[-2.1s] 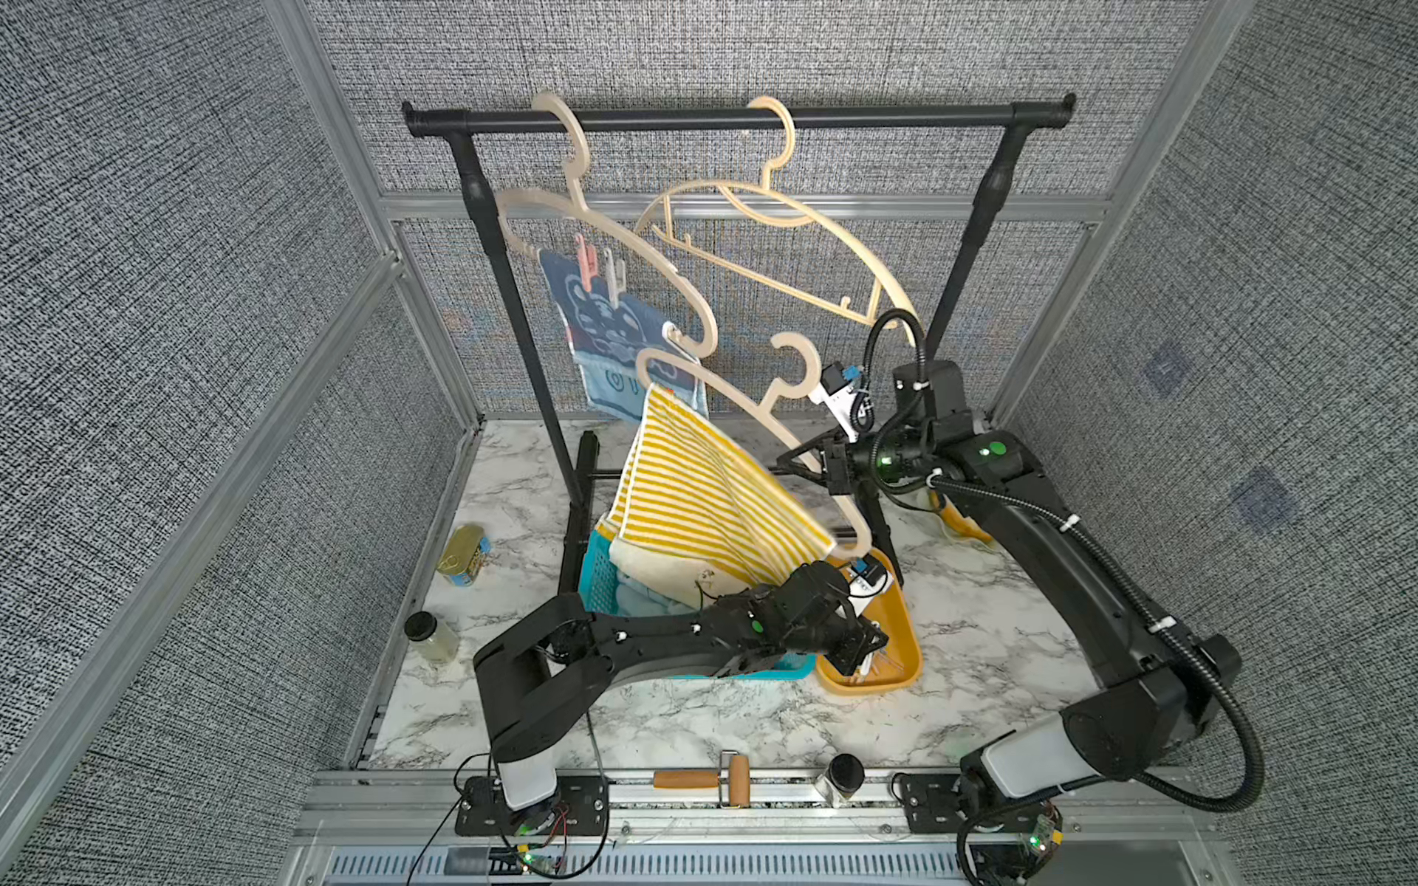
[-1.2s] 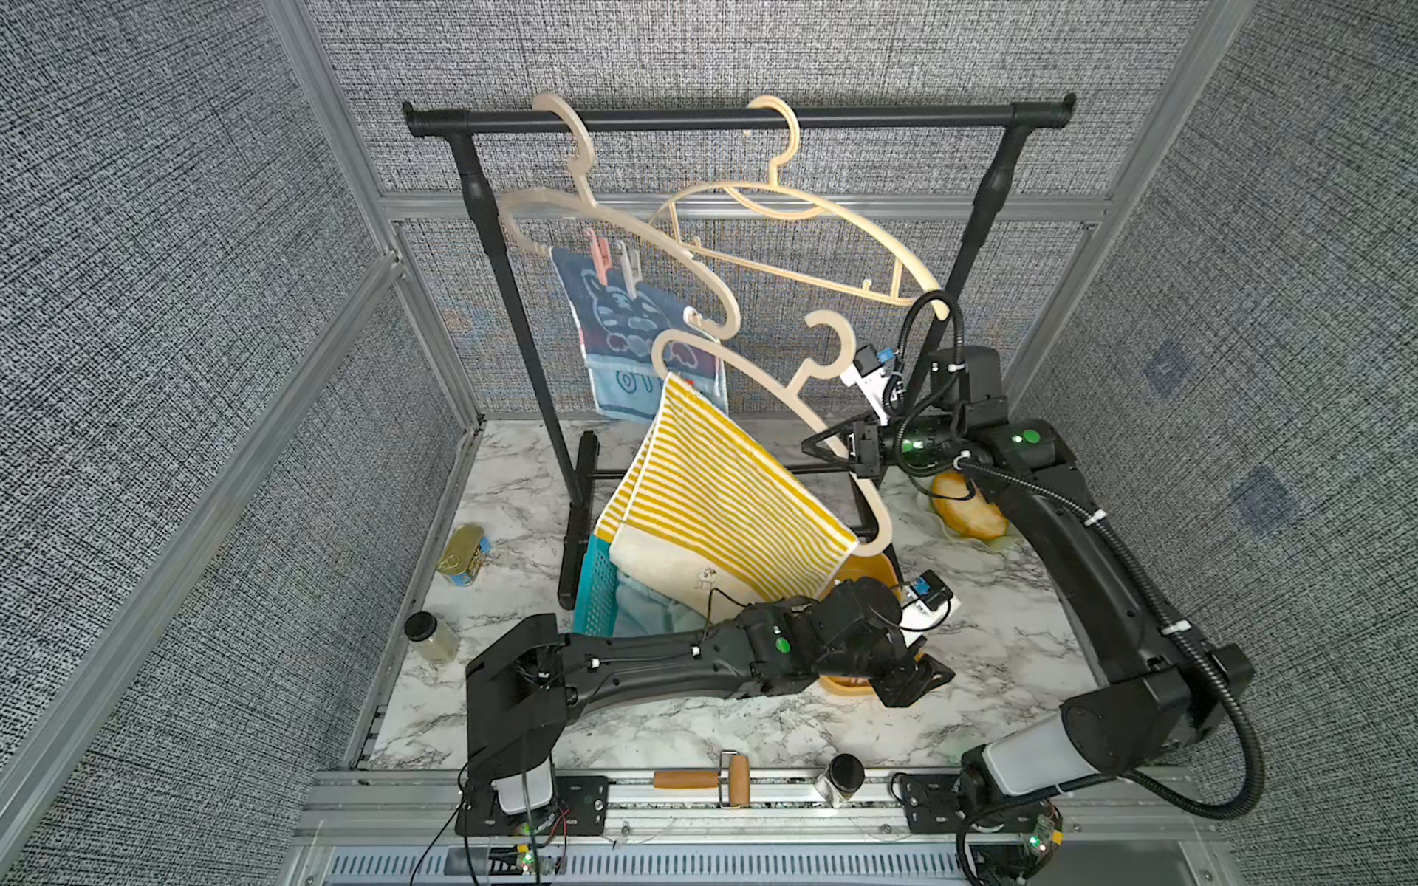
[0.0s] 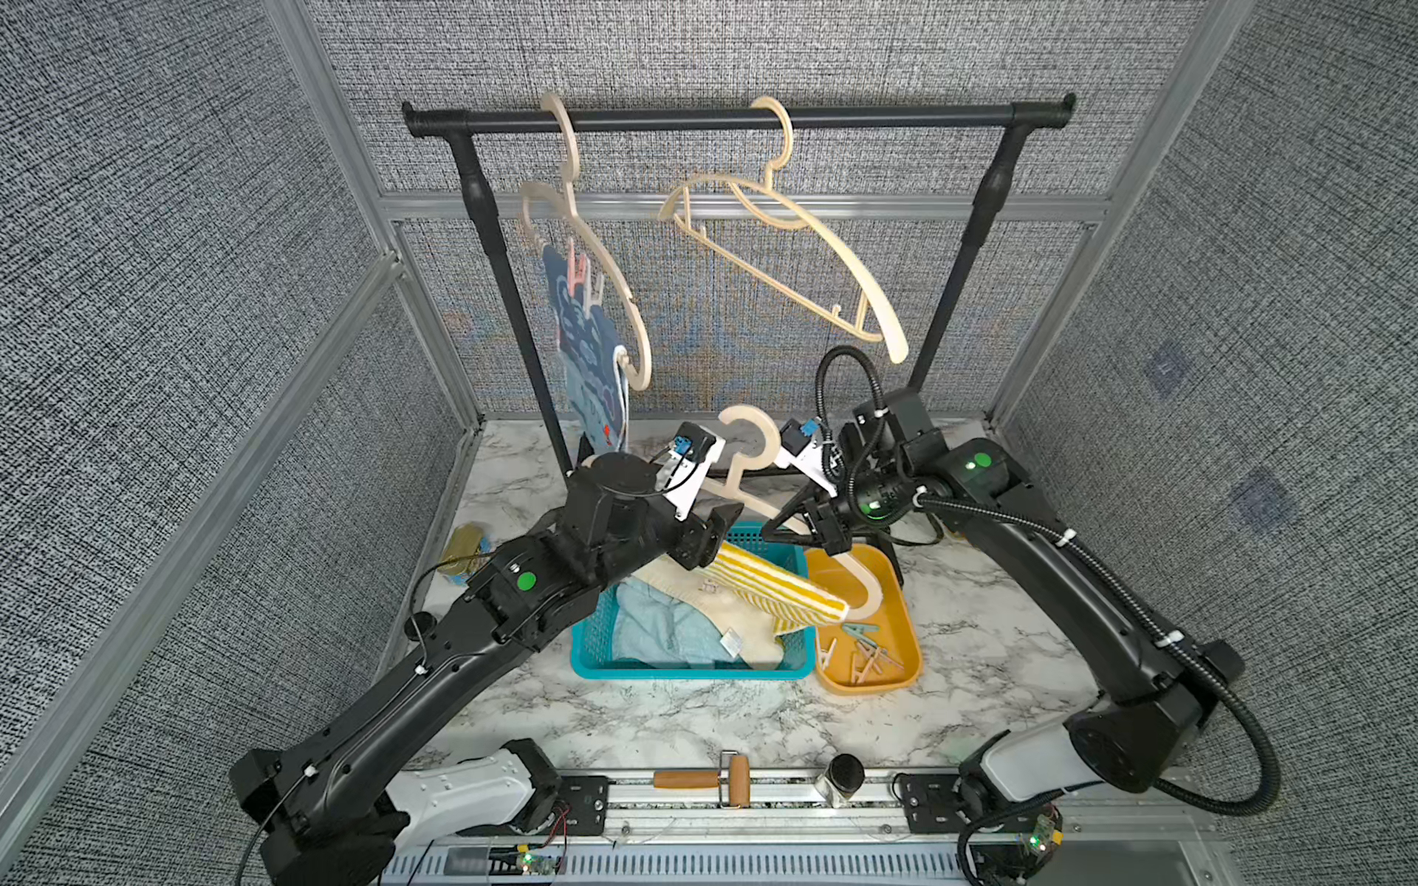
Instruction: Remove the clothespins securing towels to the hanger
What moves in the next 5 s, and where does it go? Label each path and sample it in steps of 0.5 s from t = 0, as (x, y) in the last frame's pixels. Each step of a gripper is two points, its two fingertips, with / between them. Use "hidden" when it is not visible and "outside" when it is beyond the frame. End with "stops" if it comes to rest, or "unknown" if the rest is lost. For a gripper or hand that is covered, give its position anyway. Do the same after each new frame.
yellow striped towel: (729, 585) (729, 576) (726, 566) (721, 564) (718, 563) (716, 560) (716, 558) (717, 556) (724, 544) (730, 521) (724, 513)
beige rounded hanger: (744, 521) (758, 504) (771, 488) (771, 487) (767, 485) (764, 483) (764, 481) (767, 479) (780, 469) (806, 455) (847, 447)
blue bear towel: (587, 350) (606, 344) (603, 350) (600, 353) (600, 350) (600, 350) (600, 350) (603, 349) (613, 345) (615, 343) (588, 351)
robot's left gripper: (698, 476)/(739, 505) (653, 511)/(696, 533) (594, 520)/(638, 528) (612, 469)/(639, 479) (626, 457)/(651, 467) (643, 452)/(656, 459) (650, 455)/(651, 456) (649, 448)/(650, 448) (633, 468)/(634, 469) (609, 477)/(610, 478) (593, 477)/(594, 477)
robot's right gripper: (764, 535)/(764, 533) (789, 518)/(790, 516) (806, 506)/(807, 505) (801, 509)/(801, 508) (796, 507)/(796, 507) (792, 506)/(793, 506) (791, 505)/(791, 505) (792, 501)/(792, 500) (807, 480)/(808, 479) (831, 471)/(833, 470) (859, 467)/(861, 466)

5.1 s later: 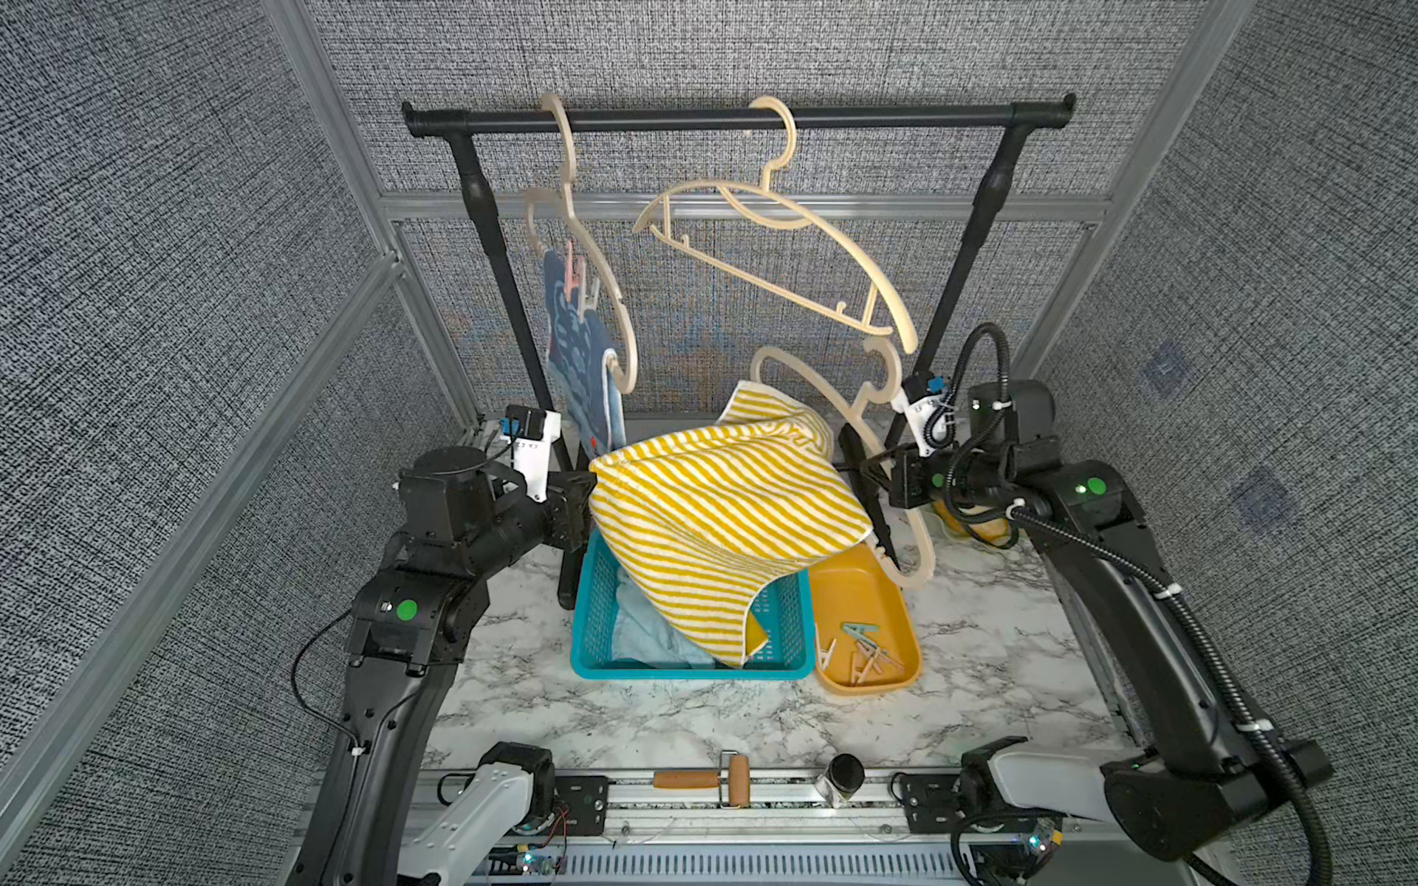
yellow striped towel: (722, 512) (709, 540) (684, 581) (680, 598) (691, 600) (699, 603) (694, 607) stops
beige rounded hanger: (855, 445) (882, 441) (892, 446) (884, 449) (873, 448) (864, 447) (863, 448) (859, 450) (854, 455) (847, 478) (833, 536)
cream hanger with notches: (778, 235) (776, 241) (779, 244) (772, 246) (759, 247) (749, 248) stops
pink clothespin: (569, 270) (592, 268) (600, 271) (597, 275) (598, 275) (598, 273) (596, 267) (593, 269) (587, 266) stops
robot's left gripper: (592, 477)/(593, 477) (583, 476)/(584, 476) (604, 495)/(605, 495) (672, 530)/(672, 531) (749, 559)/(750, 559) (788, 583)/(790, 584) (766, 536)/(793, 552) (731, 515)/(763, 535) (739, 554)/(770, 573) (713, 539)/(749, 557) (679, 504)/(721, 521)
robot's right gripper: (865, 466)/(867, 465) (890, 464)/(893, 464) (900, 467)/(903, 466) (884, 473)/(886, 473) (874, 471)/(876, 471) (871, 473)/(873, 473) (870, 473)/(872, 473) (865, 475)/(867, 475) (862, 480)/(864, 479) (857, 494)/(859, 493) (836, 562)/(837, 561)

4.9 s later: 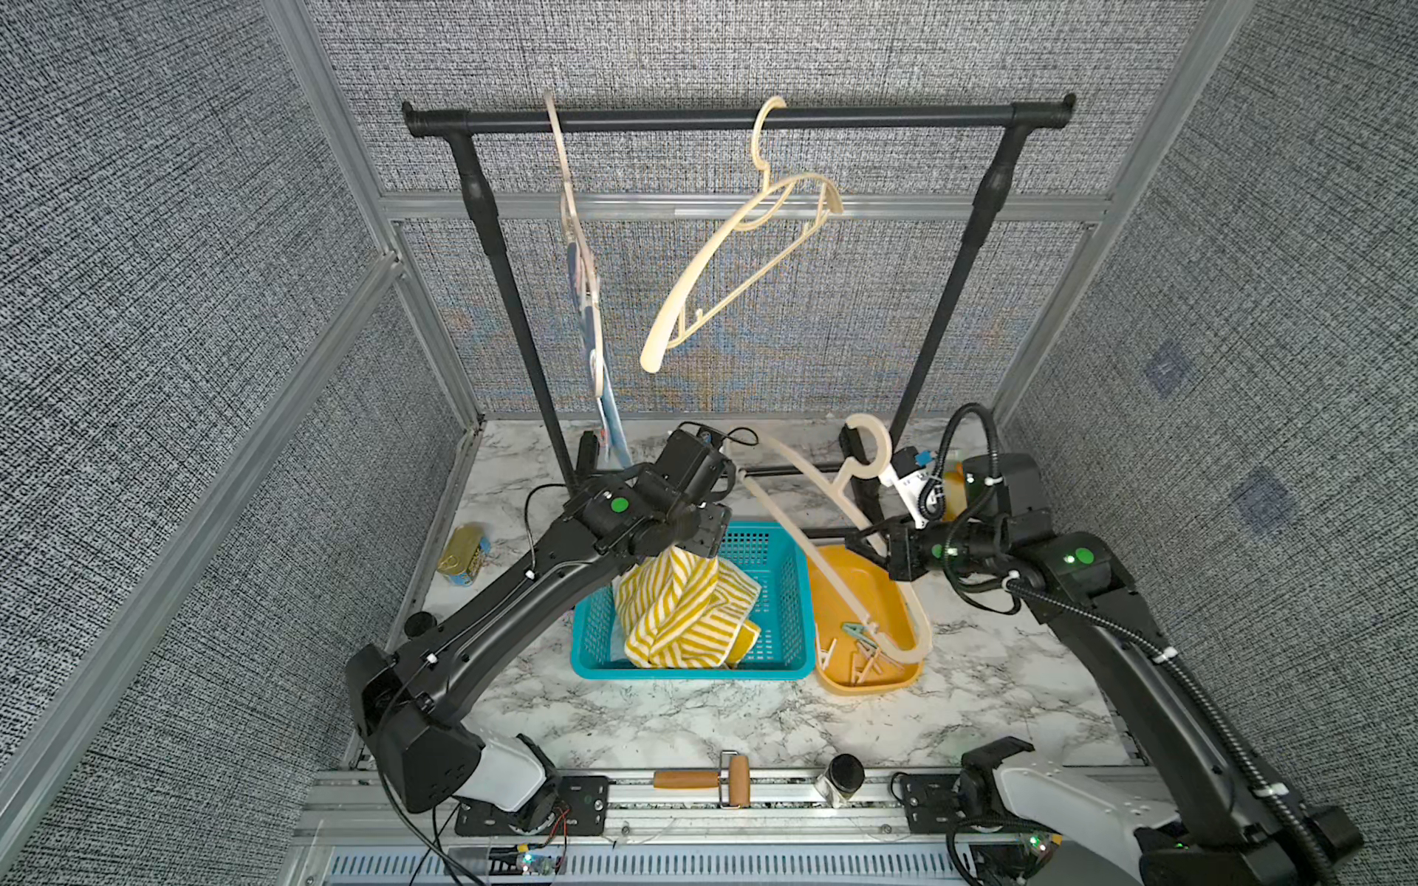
beige rounded hanger: (833, 527) (831, 573) (830, 619) (824, 638) (817, 636) (843, 613) (864, 593) (822, 602) (808, 590) (799, 579) (774, 565)
cream hanger with notches: (747, 239) (747, 242) (747, 245) (752, 247) (759, 249) (759, 250) (762, 250) (769, 250) stops
robot's left gripper: (677, 507)/(719, 524) (665, 475)/(710, 489) (663, 480)/(708, 493) (663, 478)/(708, 491) (667, 475)/(713, 487) (679, 494)/(722, 513) (718, 494)/(754, 524) (757, 514)/(778, 548) (797, 530)/(805, 542) (788, 529)/(794, 536) (759, 506)/(766, 514)
robot's right gripper: (845, 544)/(846, 543) (849, 600)/(851, 599) (847, 654)/(849, 653) (841, 658)/(843, 656) (827, 646)/(829, 645) (852, 613)/(854, 612) (881, 608)/(884, 607) (828, 611)/(830, 609) (807, 601)/(808, 599) (798, 611)/(816, 592) (841, 636)/(854, 617)

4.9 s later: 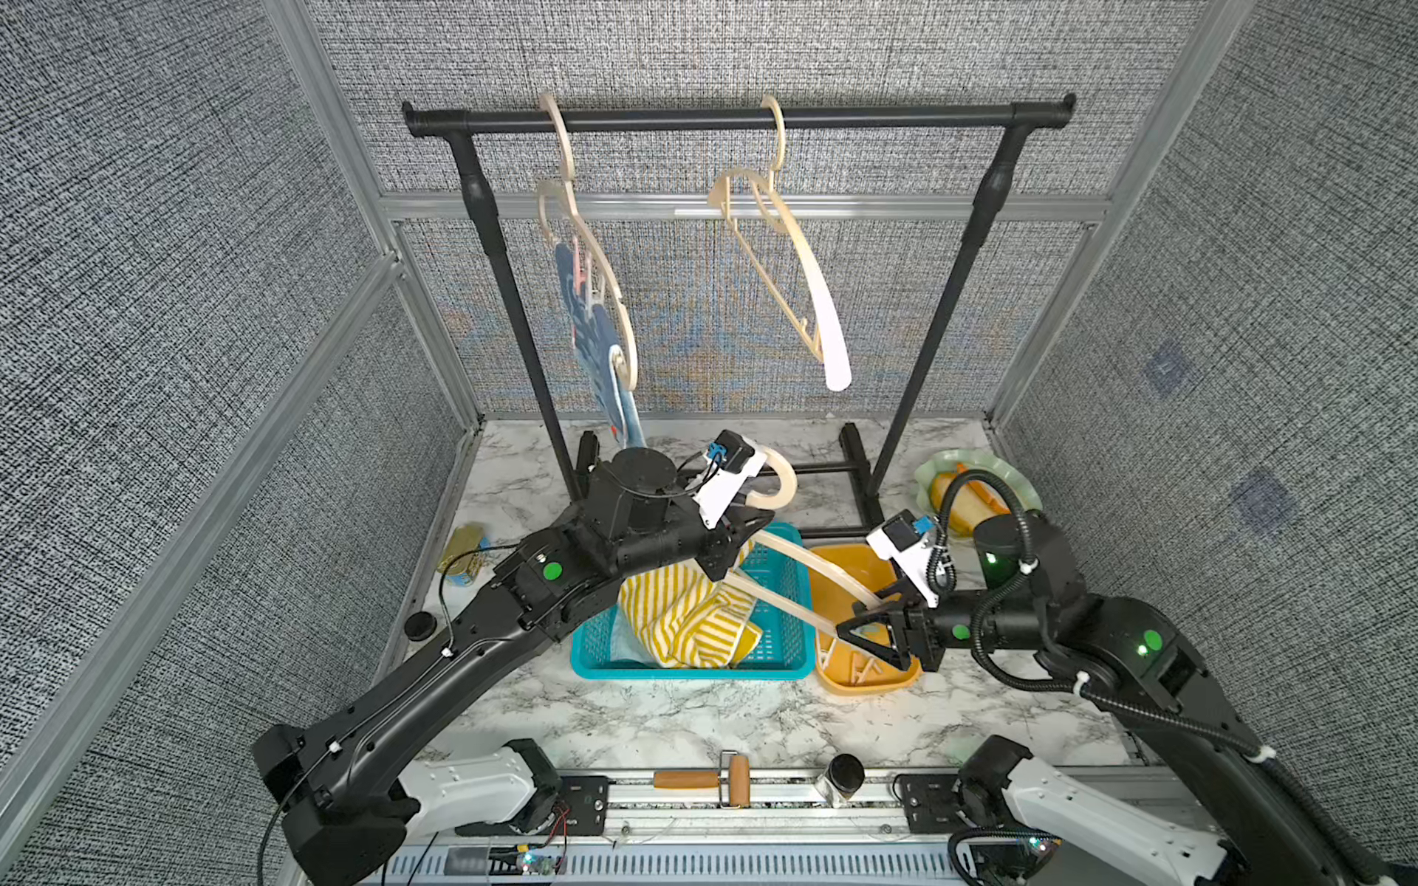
beige rounded hanger: (776, 565) (769, 565) (792, 541) (816, 516) (880, 461) (914, 332) (933, 254) (921, 233) (913, 237) (922, 246) (923, 248)
robot's left gripper: (763, 507)/(770, 514) (747, 502)/(754, 509) (743, 505)/(750, 512) (724, 473)/(765, 506) (721, 467)/(763, 500) (719, 471)/(761, 504) (723, 472)/(765, 505) (722, 474)/(764, 507) (721, 476)/(763, 509) (715, 474)/(758, 506) (688, 451)/(737, 478)
robot's right gripper: (837, 631)/(852, 611) (849, 645)/(858, 630) (841, 630)/(841, 629) (873, 596)/(875, 595) (943, 553)/(946, 553) (969, 438)/(973, 437) (968, 362)/(972, 362) (951, 344)/(954, 344) (939, 344)/(942, 344) (937, 362)/(973, 360) (939, 407)/(981, 402)

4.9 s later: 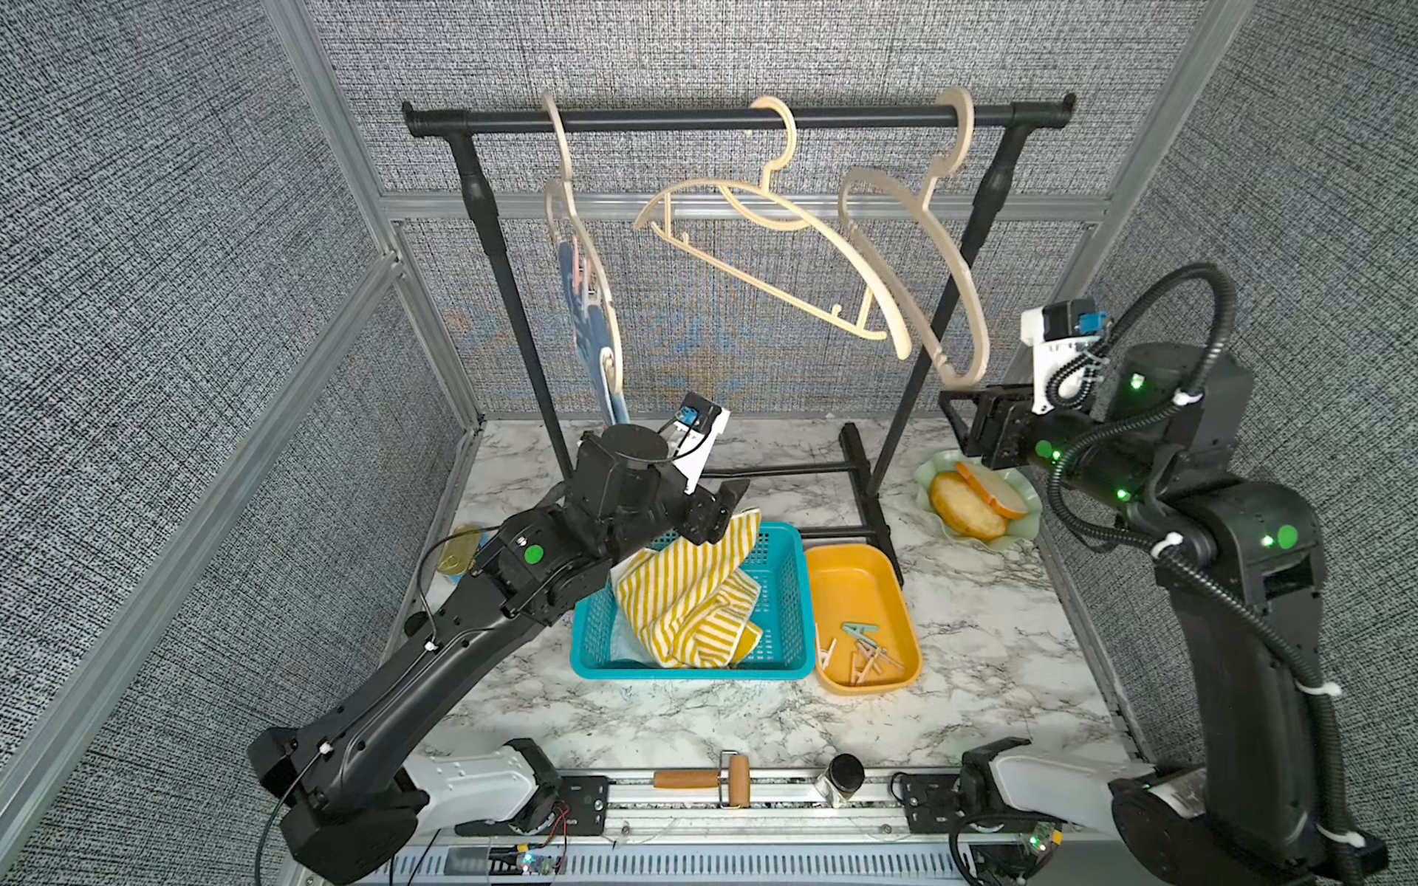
beige rounded hanger: (583, 253) (583, 253) (583, 253) (583, 253) (583, 253) (583, 252) (581, 251) (549, 260) (556, 241) (614, 221) (685, 297)
blue bear towel: (594, 348) (594, 348) (596, 354) (596, 354) (596, 354) (596, 355) (594, 358) (566, 368) (574, 374) (625, 350) (694, 414)
pink clothespin: (578, 268) (578, 268) (578, 268) (578, 268) (578, 268) (578, 268) (573, 270) (535, 285) (541, 268) (598, 250) (660, 321)
white clothespin: (589, 288) (589, 288) (589, 288) (589, 288) (589, 288) (590, 288) (588, 290) (561, 301) (572, 284) (629, 268) (696, 334)
robot's left gripper: (697, 453)/(744, 482) (651, 451)/(705, 467) (574, 510)/(630, 515) (529, 553)/(588, 558) (534, 567)/(590, 571) (542, 567)/(597, 571) (548, 572)/(602, 577) (552, 573)/(605, 578) (553, 572)/(607, 577) (561, 558)/(615, 564) (585, 512)/(639, 527)
robot's right gripper: (941, 396)/(984, 391) (928, 474)/(966, 467) (845, 539)/(865, 522) (702, 482)/(729, 453) (642, 434)/(676, 402) (604, 371)/(629, 354) (606, 350)/(623, 340) (626, 342)/(629, 340) (649, 325)/(652, 324) (707, 316)/(710, 315) (787, 371)/(790, 369)

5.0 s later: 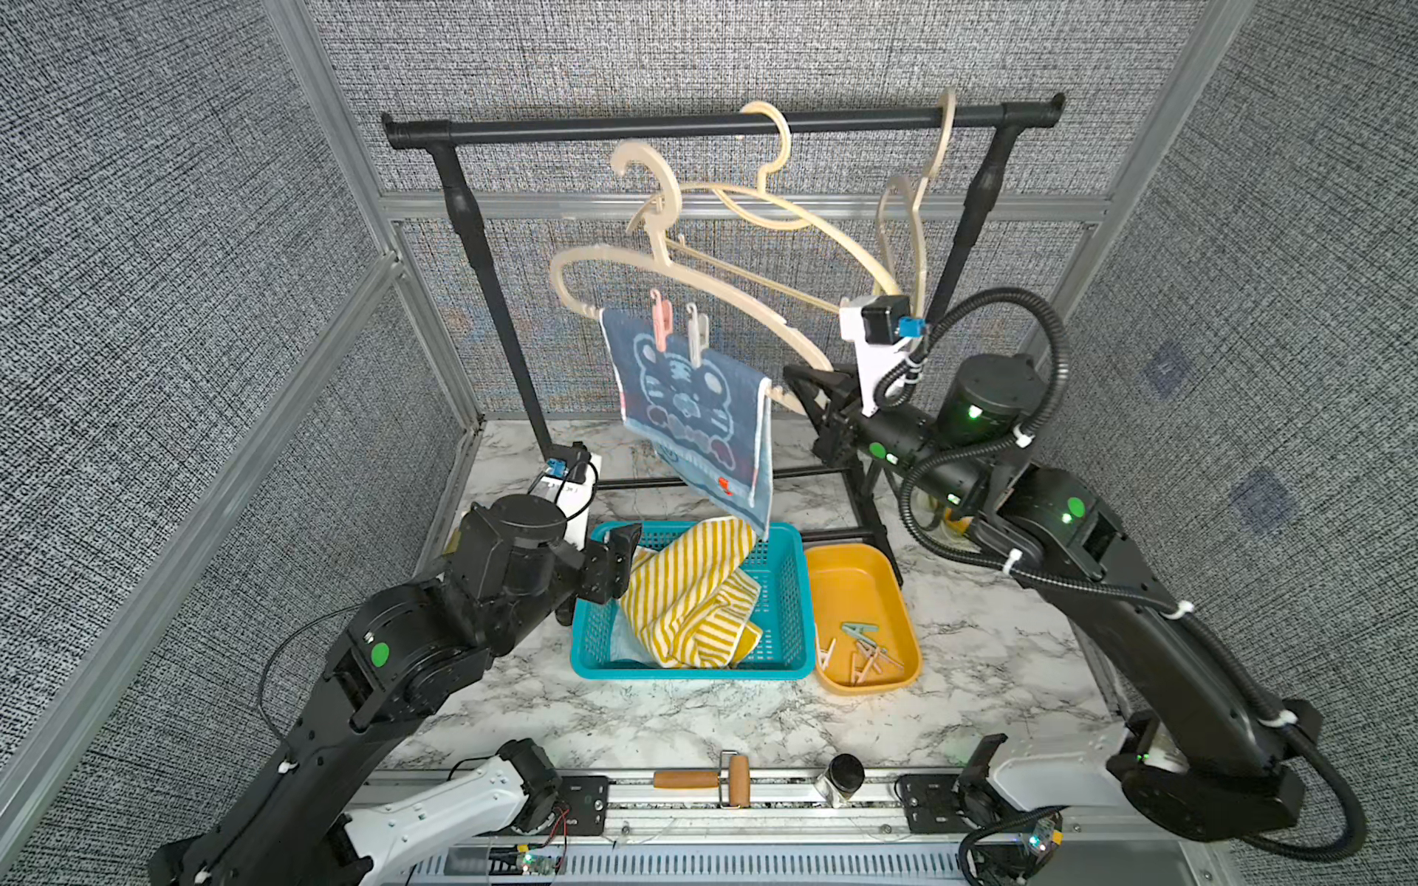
beige rounded hanger: (685, 297) (698, 425) (691, 448) (683, 457) (683, 467) (683, 478) (669, 495) (681, 513) (693, 530) (704, 526) (713, 521)
blue bear towel: (694, 414) (718, 527) (699, 552) (689, 558) (685, 563) (682, 570) (675, 576) (682, 585) (689, 595) (699, 592) (708, 596)
pink clothespin: (660, 321) (682, 454) (667, 486) (659, 494) (660, 505) (657, 514) (655, 528) (664, 544) (673, 559) (678, 548) (684, 547)
white clothespin: (696, 334) (718, 456) (709, 484) (702, 492) (703, 500) (701, 509) (698, 518) (707, 539) (717, 559) stops
robot's left gripper: (585, 513)/(639, 528) (625, 445)/(676, 471) (625, 404)/(671, 423) (659, 408)/(681, 421) (677, 426)/(681, 429) (682, 438)/(685, 441) (691, 465)/(693, 469) (705, 492)/(706, 496) (708, 496)/(709, 500) (684, 475)/(702, 511) (652, 532)/(674, 558)
robot's right gripper: (787, 371)/(790, 369) (810, 463)/(811, 462) (811, 486)/(812, 485) (803, 488)/(803, 487) (799, 489)/(801, 477) (822, 495)/(830, 475) (785, 531)/(793, 502) (745, 518)/(755, 486) (731, 528)/(736, 508) (735, 520)/(736, 517) (746, 517)/(746, 515)

